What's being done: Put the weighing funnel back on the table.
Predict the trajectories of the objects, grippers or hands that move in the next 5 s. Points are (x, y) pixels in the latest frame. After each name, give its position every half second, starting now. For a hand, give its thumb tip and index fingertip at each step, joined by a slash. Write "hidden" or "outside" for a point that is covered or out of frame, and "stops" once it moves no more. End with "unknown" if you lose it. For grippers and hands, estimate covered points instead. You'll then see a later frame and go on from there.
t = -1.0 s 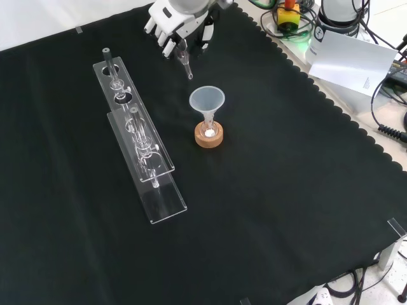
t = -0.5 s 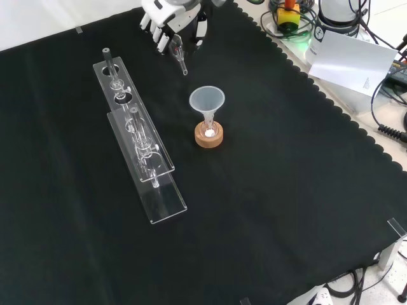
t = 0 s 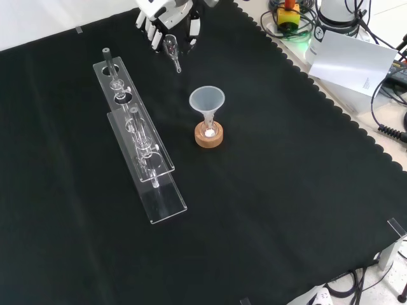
glass weighing funnel: (172, 51) (169, 57) (170, 68) (171, 79) (172, 88) (172, 92) (172, 97) (172, 101) (173, 105) stops
white robot hand: (185, 51)/(157, 51) (181, 58)/(155, 58) (182, 68)/(155, 68) (183, 79)/(156, 79) (183, 89)/(157, 89) (183, 93)/(157, 93) (183, 97)/(158, 98) (183, 101)/(158, 102) (184, 105)/(159, 106) stops

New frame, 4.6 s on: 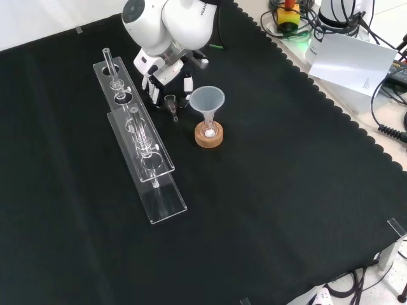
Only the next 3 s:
white robot hand: (182, 106)/(158, 107) (183, 104)/(158, 105) (184, 103)/(157, 104) (185, 103)/(154, 105) (186, 103)/(151, 106) (185, 93)/(148, 95) (184, 79)/(146, 79)

